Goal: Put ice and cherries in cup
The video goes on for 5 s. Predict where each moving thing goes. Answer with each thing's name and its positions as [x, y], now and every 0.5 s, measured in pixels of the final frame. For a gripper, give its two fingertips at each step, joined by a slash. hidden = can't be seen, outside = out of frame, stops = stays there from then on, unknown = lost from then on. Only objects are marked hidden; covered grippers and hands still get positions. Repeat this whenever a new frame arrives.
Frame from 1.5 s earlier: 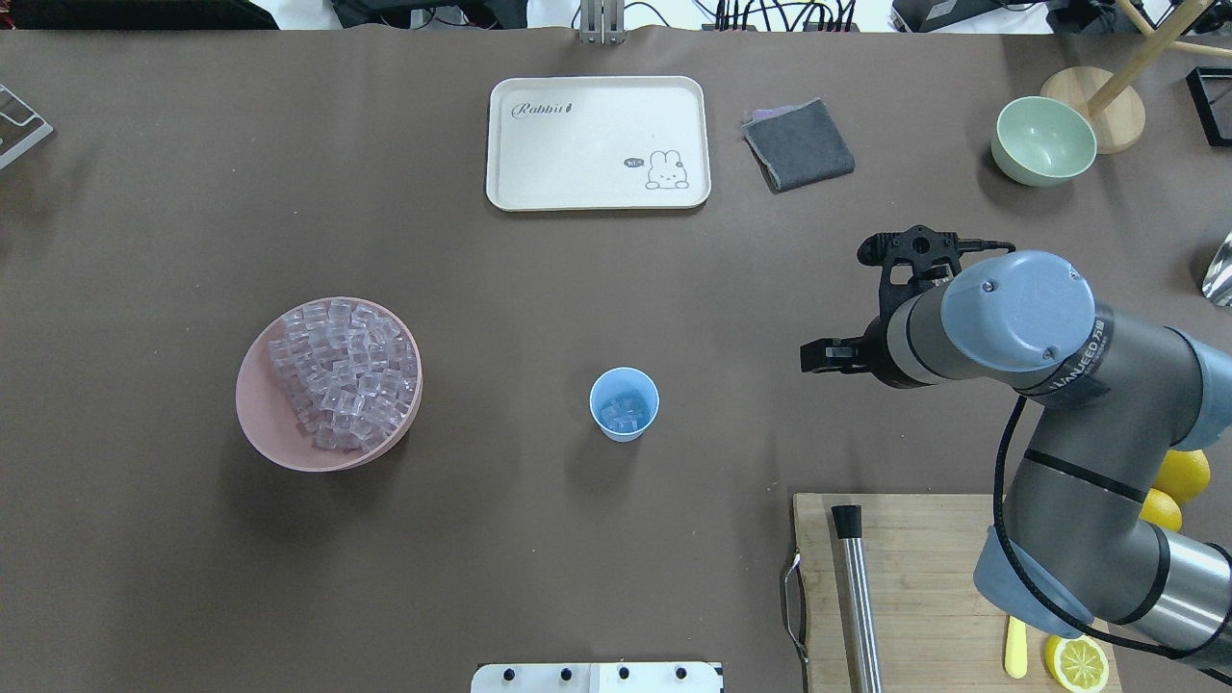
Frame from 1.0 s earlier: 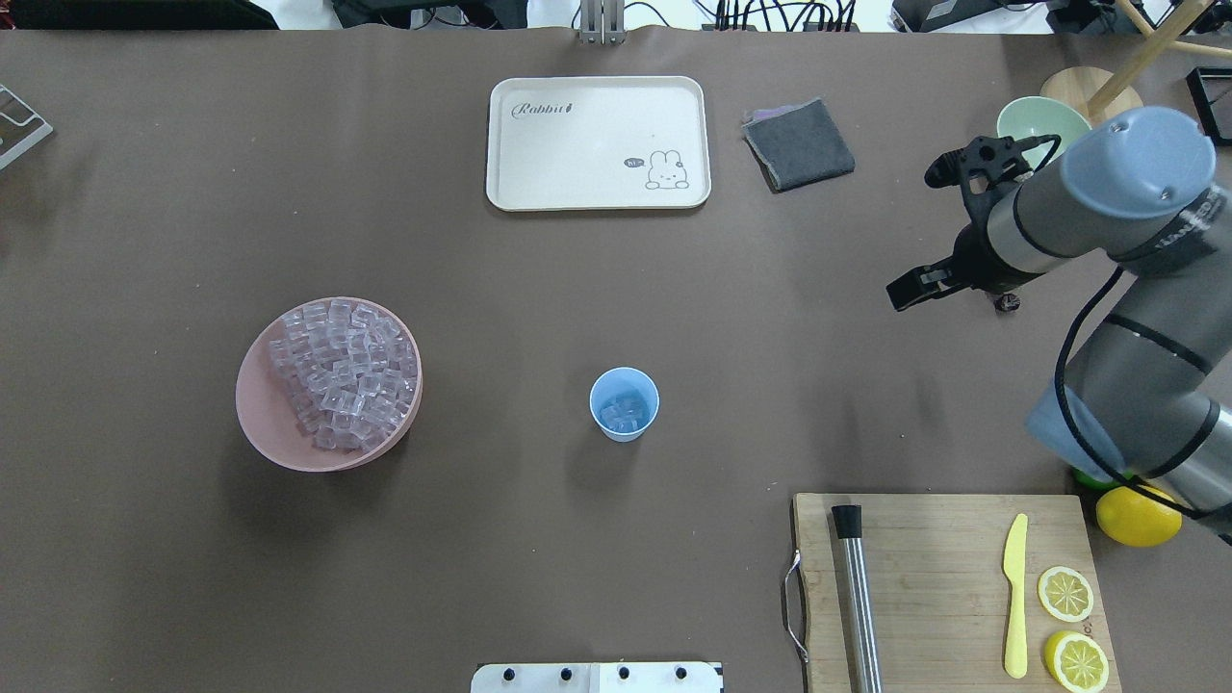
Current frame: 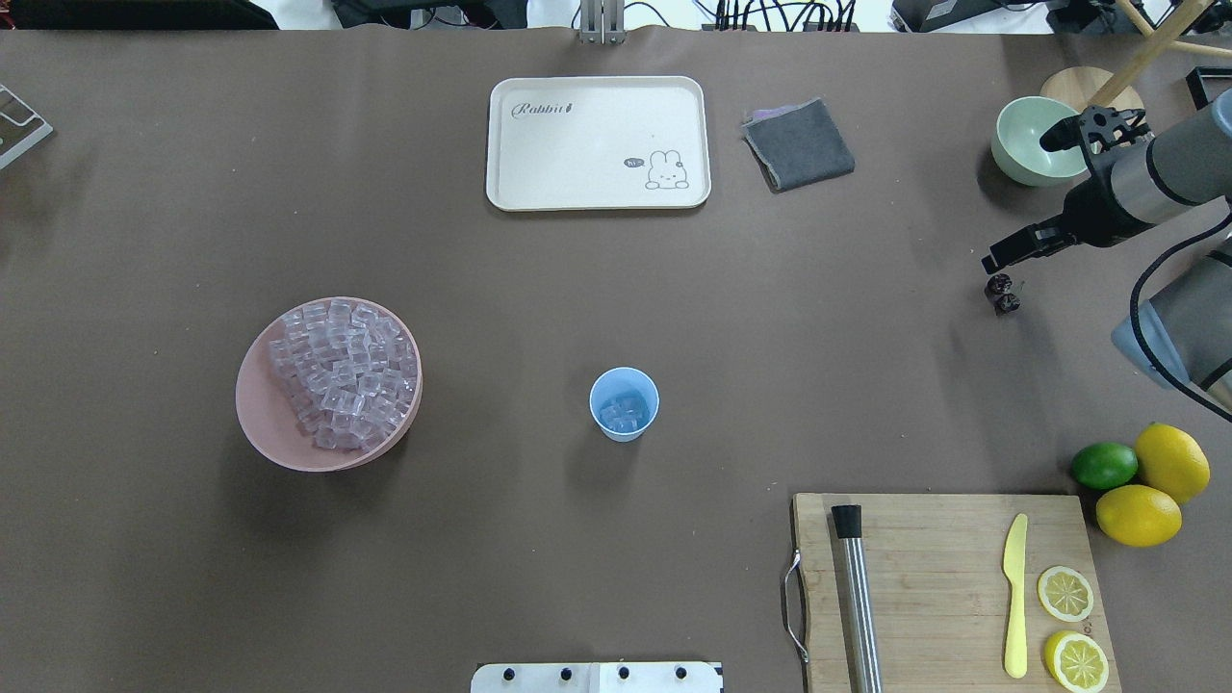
pair of dark cherries: [1003, 293] [1003, 293] [1003, 293] [1003, 292] [1005, 291] [972, 277] [849, 277] [716, 294] [643, 323] hidden hidden
robot's right gripper: [987, 267]/[1040, 250] [1004, 277]/[1049, 264] [1003, 288]/[1021, 282] [1010, 294]/[1028, 288] [1014, 292]/[1017, 291] [984, 278]/[985, 278] [859, 278]/[859, 278] [716, 297]/[716, 296] [635, 322]/[635, 322] [614, 345]/[615, 345] [618, 371]/[619, 370]

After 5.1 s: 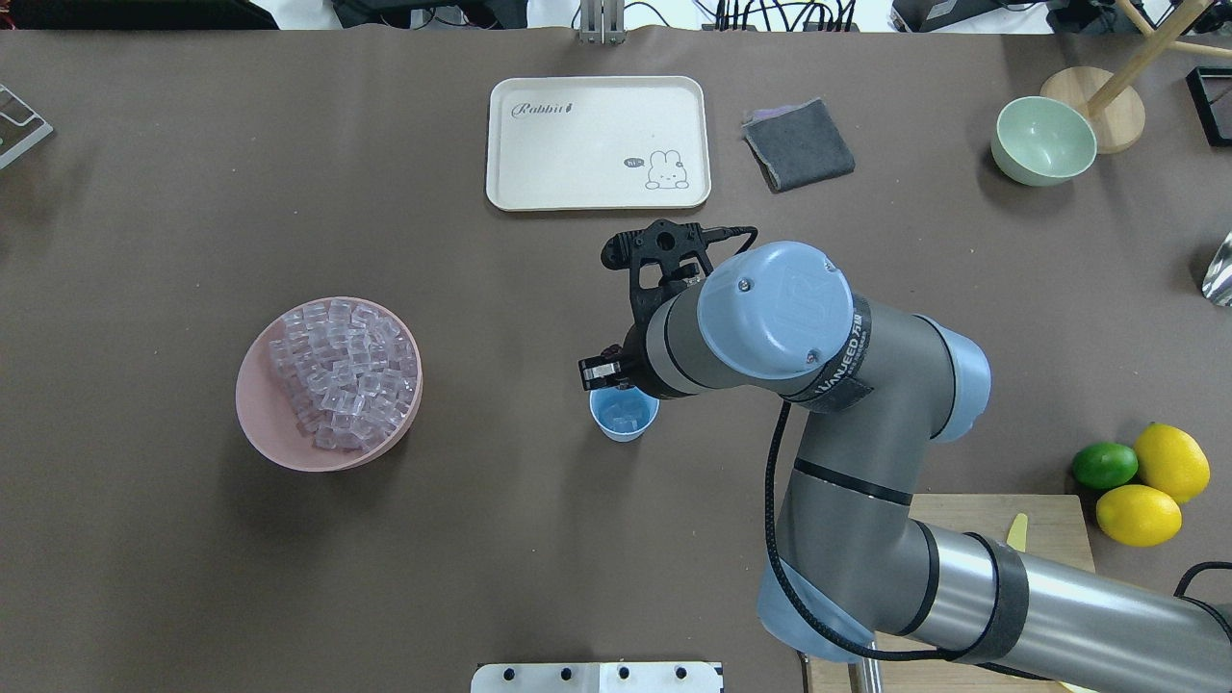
robot's right gripper: [618, 374]/[619, 374] [610, 405]/[641, 397] [605, 420]/[681, 404] [720, 309]/[795, 297] [908, 247]/[976, 225] [1180, 222]/outside outside outside outside outside outside

